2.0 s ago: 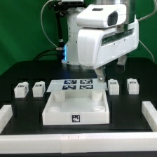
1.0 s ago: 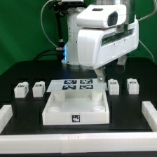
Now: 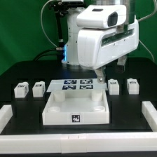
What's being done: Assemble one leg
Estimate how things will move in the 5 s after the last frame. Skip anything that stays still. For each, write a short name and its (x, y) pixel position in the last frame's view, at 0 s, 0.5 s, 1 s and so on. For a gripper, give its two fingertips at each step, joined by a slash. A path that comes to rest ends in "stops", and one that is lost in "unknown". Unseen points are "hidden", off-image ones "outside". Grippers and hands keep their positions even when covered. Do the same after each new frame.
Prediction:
gripper: (104, 81)/(118, 73) (104, 81)/(118, 73) (104, 81)/(118, 73) (104, 81)/(118, 73) (104, 82)/(118, 73) (104, 82)/(118, 73) (101, 80)/(110, 72) (103, 82)/(104, 74) (70, 88)/(72, 80) (76, 92)/(77, 84) (78, 100)/(79, 91)

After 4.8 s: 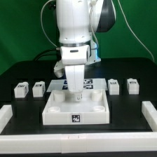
white square tabletop: (76, 107) (76, 107) (76, 107) (76, 107) (88, 111) (95, 115) (104, 118) (115, 122) stops
gripper: (78, 99)/(79, 90) (78, 100)/(79, 92) (78, 96)/(78, 95) (78, 96)/(78, 95) (85, 98)/(85, 98) (97, 103)/(97, 102) (106, 107)/(106, 106) (111, 108)/(111, 107) (110, 110)/(110, 105) (111, 113)/(109, 102) (113, 106)/(112, 96)

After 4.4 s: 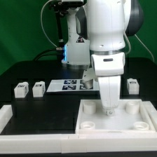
gripper: (111, 113)/(109, 102) (111, 111)/(110, 100) (112, 97)/(115, 88) (116, 83)/(135, 77) (120, 82)/(142, 78) (125, 83)/(148, 80) (127, 82)/(149, 80) (121, 81)/(142, 80) (123, 83)/(143, 82) (126, 83)/(146, 83) (125, 84)/(145, 84)

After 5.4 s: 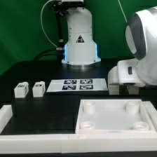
white table leg with tags: (133, 86) (134, 85) (135, 84) (137, 77) (140, 68) (148, 56) (153, 45) (151, 49) (150, 55) (149, 69) (148, 84)
gripper: (127, 85)/(143, 85) (131, 85)/(139, 85) (131, 85)/(139, 85) (129, 65)/(139, 65) (132, 69)/(142, 68) (140, 57)/(151, 56) (145, 45)/outside (148, 47)/outside (142, 54)/(155, 52) (141, 61)/(154, 59) (142, 74)/(155, 72)

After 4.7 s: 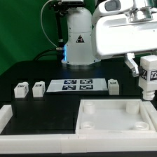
white table leg with tags: (149, 77) (147, 88) (146, 100) (142, 104) (142, 110) stops
gripper: (142, 73)/(155, 71) (142, 75)/(155, 73) (139, 96)/(151, 94) (136, 101)/(148, 98) (133, 107)/(145, 105) (134, 109)/(146, 107) (126, 110)/(152, 106) (126, 110)/(153, 106) (132, 102)/outside (133, 102)/outside (134, 104)/outside

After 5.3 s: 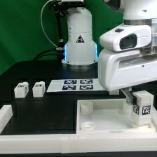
white square tabletop: (114, 121) (116, 120) (117, 120) (117, 121) stops
white table leg with tags: (142, 111) (146, 110) (145, 111) (144, 111) (145, 112) (145, 112) (145, 112) (145, 112) (145, 112) (145, 113) (146, 114)
gripper: (135, 103)/outside (141, 102)/(155, 98) (139, 102)/(154, 99) (137, 101)/(152, 102) (143, 100)/(149, 104) (146, 98)/(152, 106) (145, 96)/outside (135, 100)/outside (132, 103)/outside (139, 102)/(153, 102) (140, 101)/(146, 104)

